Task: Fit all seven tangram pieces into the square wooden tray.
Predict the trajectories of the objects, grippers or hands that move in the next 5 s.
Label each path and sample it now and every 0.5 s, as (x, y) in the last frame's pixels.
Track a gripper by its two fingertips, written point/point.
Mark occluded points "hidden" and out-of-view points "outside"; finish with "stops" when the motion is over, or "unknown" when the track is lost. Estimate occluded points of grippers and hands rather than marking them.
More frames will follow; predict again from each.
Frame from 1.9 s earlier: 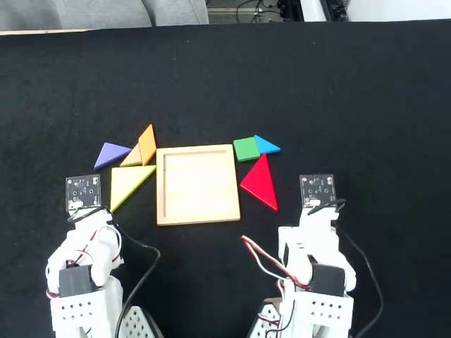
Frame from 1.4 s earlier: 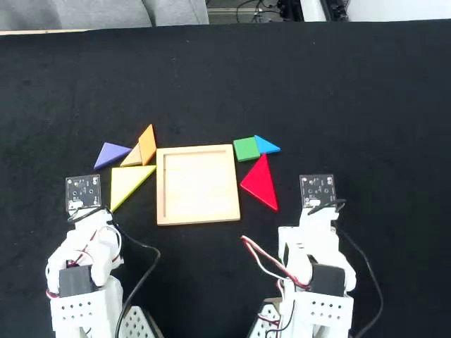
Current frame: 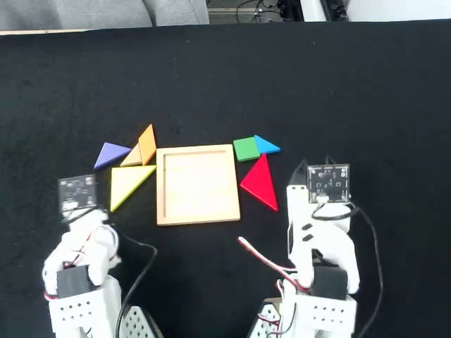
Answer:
large red triangle: (261, 184) (261, 184) (261, 184) (261, 184) (261, 184) (261, 184) (261, 184) (261, 183) (258, 181) (254, 170) hidden
left gripper: (89, 204)/(94, 203) (81, 202)/(86, 201) (78, 202)/(83, 201) (78, 202)/(83, 201) (78, 202)/(83, 201) (78, 202)/(83, 201) (78, 202)/(83, 201) (78, 202)/(83, 201) (78, 202)/(83, 201) (71, 204)/(77, 202) (45, 210)/(50, 208)
right gripper: (304, 160)/(328, 157) (287, 148)/(313, 142) (255, 161)/(284, 153) (242, 174)/(272, 166) (242, 180)/(273, 172) (240, 185)/(271, 177) (239, 185)/(272, 177) (240, 184)/(272, 177) (243, 181)/(268, 174) (233, 175)/(251, 165) (194, 191)/(199, 172)

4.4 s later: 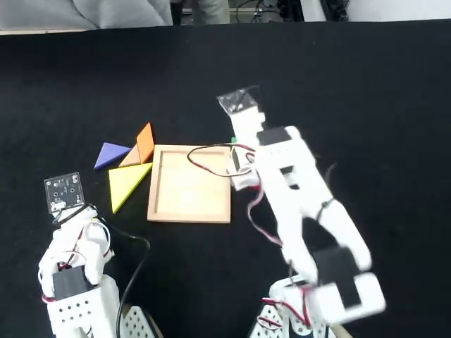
large red triangle: (254, 170) hidden hidden (180, 194) (179, 196) (176, 196) (169, 196) (169, 196) (169, 196) (167, 180) (171, 177)
left gripper: (78, 202)/(83, 201) (46, 209)/(52, 207) (38, 213)/(43, 211) (32, 215)/(38, 213) stops
right gripper: (242, 171)/(264, 163) (196, 189)/(202, 170) (188, 199)/(187, 179) (180, 201)/(176, 181) (187, 189)/(187, 175) (197, 180)/(202, 173) (183, 180)/(188, 174) (174, 194)/(178, 187) (176, 206)/(181, 200) (177, 187)/(182, 181) (176, 177)/(182, 171)

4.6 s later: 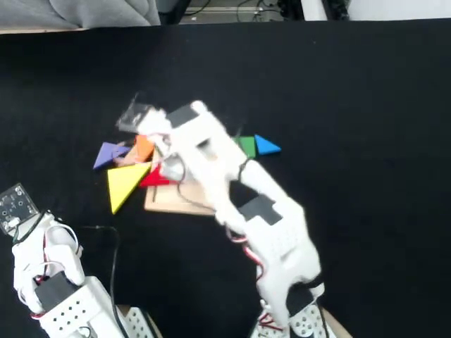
square wooden tray: (188, 175) (188, 175) (189, 175) (187, 176) (185, 177) (185, 177) (185, 177) (177, 174) (177, 174) (179, 174) (197, 188)
large red triangle: (167, 175) (171, 178) (176, 180) (172, 179) (166, 177) (166, 177) (166, 177) (159, 174) (159, 174) (159, 173) (176, 191)
orange parallelogram: (144, 143) (144, 143) (144, 143) (143, 142) (142, 142) (142, 142) (142, 142) (135, 139) stops
right gripper: (177, 182)/(182, 175) (176, 176)/(182, 170) (176, 171)/(181, 165) (182, 174)/(187, 168) (195, 178)/(201, 173) (212, 177)/(218, 173) (229, 177)/(235, 174) (219, 179)/(225, 176) (201, 189)/(207, 186) (208, 185)/(214, 182) (228, 187)/(234, 184)

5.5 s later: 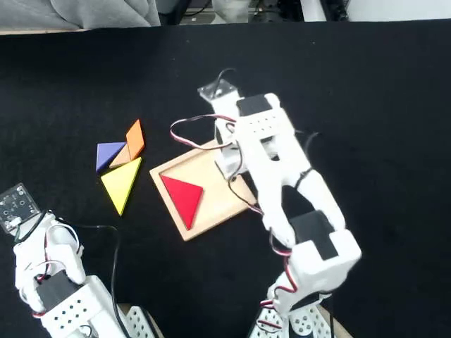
small blue triangle: hidden hidden hidden hidden hidden hidden (180, 172) hidden (183, 173) (183, 173) (170, 173)
right gripper: (234, 174)/(240, 170) (253, 155)/(264, 149) (259, 156)/(275, 143) (259, 149)/(270, 139) (263, 133)/(273, 124) (204, 161)/(209, 149) (182, 176)/(184, 164) (180, 179)/(183, 164) (190, 173)/(194, 159) (193, 175)/(197, 166) (185, 170)/(188, 162)

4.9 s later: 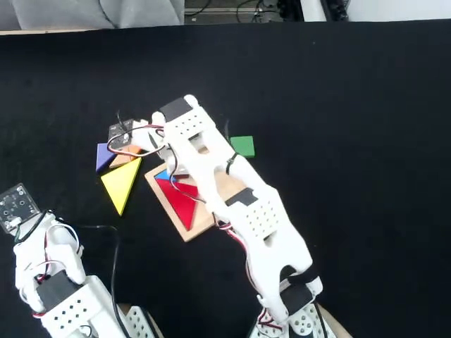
square wooden tray: (199, 189) (199, 189) (199, 189) (199, 189) (200, 186) (202, 182) (204, 178) stops
large red triangle: (181, 199) (181, 199) (181, 199) (181, 199) (182, 194) (183, 187) (184, 179) stops
small blue triangle: (170, 173) (171, 173) (171, 173) (171, 173) (174, 169) (181, 161) (187, 153) stops
green square: (242, 147) (242, 147) hidden hidden hidden hidden (252, 146) hidden hidden (252, 145) (252, 145)
left gripper: (32, 215)/(38, 213) (32, 215)/(38, 213) (37, 213)/(42, 210) (41, 211)/(46, 208) stops
right gripper: (179, 177)/(182, 170) (209, 139)/(214, 132) (218, 162)/(227, 153) (227, 185)/(240, 174) (232, 193)/(246, 183) (234, 191)/(247, 184) (236, 189)/(248, 185) (235, 178)/(248, 174) (236, 157)/(256, 153) (241, 143)/(267, 138) (239, 144)/(265, 139)

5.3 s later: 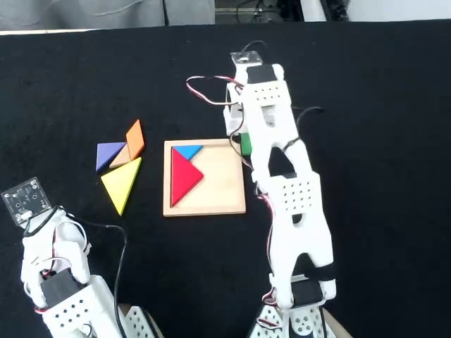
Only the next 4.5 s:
green square: (252, 144) (250, 143) (241, 136) (230, 135) (209, 156) (201, 159) (198, 156) (201, 159) stops
right gripper: (237, 144)/(264, 140) (239, 145)/(262, 140) (230, 139)/(252, 132) (219, 139)/(240, 130) (200, 161)/(218, 148) (191, 164)/(209, 151) (189, 162)/(206, 148) (191, 165)/(210, 150) stops

